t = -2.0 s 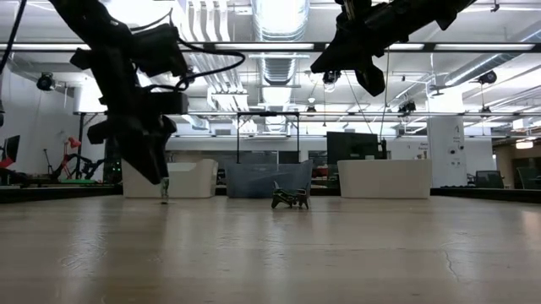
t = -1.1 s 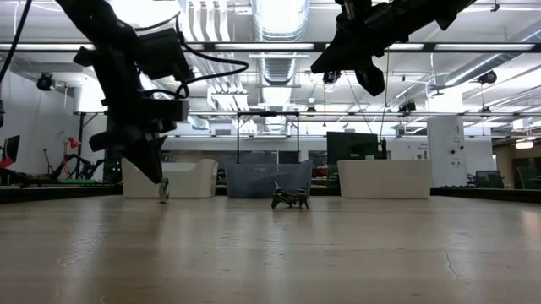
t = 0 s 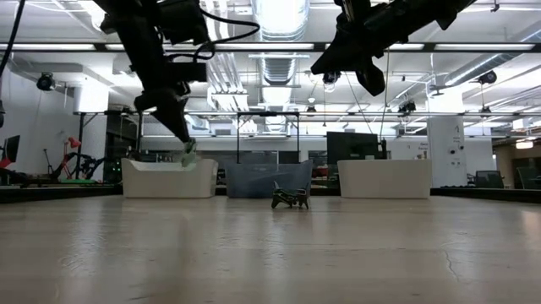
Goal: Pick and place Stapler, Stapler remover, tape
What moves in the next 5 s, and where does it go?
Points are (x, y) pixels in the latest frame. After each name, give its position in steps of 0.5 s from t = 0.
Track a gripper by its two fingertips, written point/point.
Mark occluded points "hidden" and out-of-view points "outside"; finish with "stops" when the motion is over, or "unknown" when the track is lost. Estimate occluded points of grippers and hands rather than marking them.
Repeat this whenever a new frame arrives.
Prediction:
pale green staple remover: (189, 153) (191, 145) (181, 160) hidden hidden hidden hidden hidden hidden hidden hidden
robot's left gripper: (184, 134)/(184, 134) (185, 128)/(185, 128) (177, 150)/(177, 150) (167, 151)/(168, 152) (194, 135)/(196, 135) (223, 110)/(227, 102) (243, 116)/(252, 99) (258, 160)/(270, 144) (263, 175)/(275, 161) (268, 182)/(280, 168) (266, 183)/(274, 175)
robot's right gripper: (312, 71)/(312, 71) (311, 71)/(312, 71) (312, 71)/(312, 71) (312, 71)/(312, 71) (311, 72)/(312, 72) (312, 71)/(312, 71) (319, 83)/(319, 83) (320, 76)/(320, 77) stops

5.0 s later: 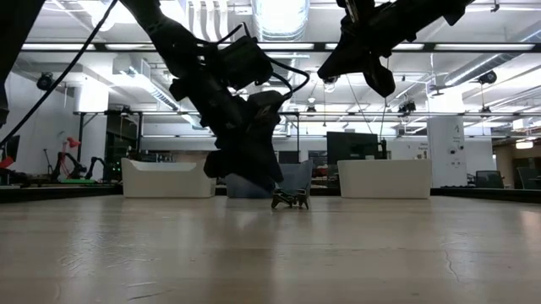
black staple remover: (290, 197) (285, 196) (271, 181) (230, 144) (177, 155) hidden hidden hidden hidden hidden hidden
teal staple remover: hidden hidden hidden hidden hidden hidden hidden hidden hidden (491, 166) (352, 69)
robot's left gripper: (266, 183)/(274, 175) (271, 190)/(273, 188) (271, 184)/(271, 183) (220, 131)/(220, 131) (169, 137)/(169, 137) (157, 150)/(159, 150) (197, 125)/(198, 123) (216, 101)/(217, 97) (216, 103)/(217, 100) (217, 100)/(218, 97) (231, 62)/(230, 58)
robot's right gripper: (318, 75)/(318, 75) (318, 75)/(318, 75) (318, 75)/(318, 75) (319, 76)/(319, 76) (319, 76)/(319, 76) (355, 60)/(355, 61) (478, 72)/(477, 73) outside/(532, 178) outside (500, 162)/(500, 162) (351, 70)/(351, 70)

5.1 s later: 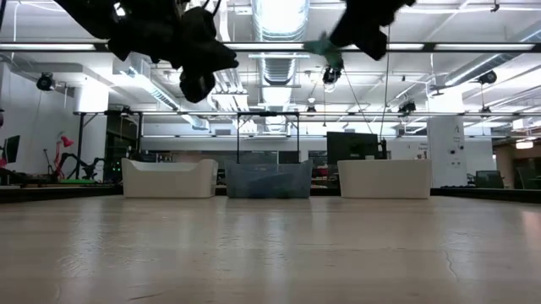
teal staple remover: (325, 50) (301, 46) (277, 43) (253, 49) (229, 95) (211, 132) hidden hidden hidden hidden hidden
robot's left gripper: (232, 61)/(231, 55) (251, 48)/(248, 32) (252, 45)/(250, 31) (251, 41)/(251, 40) (247, 70)/(247, 69) (201, 134)/(201, 133) (186, 165)/(190, 163) (200, 130)/(204, 125) (201, 67)/(201, 66) (156, 60)/(156, 57) (135, 64)/(134, 61)
robot's right gripper: (332, 53)/(332, 53) (275, 34)/(275, 34) (263, 36)/(263, 36) (258, 37)/(258, 37) (259, 31)/(263, 37) (259, 25)/(267, 36) (260, 27)/(265, 35) (267, 44)/(270, 48) (257, 36)/(257, 36) (304, 60)/(304, 60) (332, 45)/(332, 45)

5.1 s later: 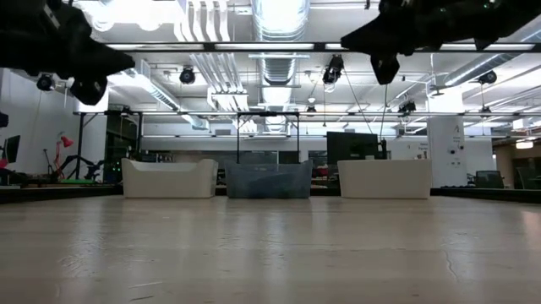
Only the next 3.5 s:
robot's left gripper: (132, 69)/(131, 66) (129, 95)/(129, 93) (132, 93)/(132, 91) (131, 102)/(131, 100) stops
robot's right gripper: (339, 45)/(339, 45) (366, 82)/(366, 83) (407, 68)/(407, 68) (420, 60)/(420, 60) stops

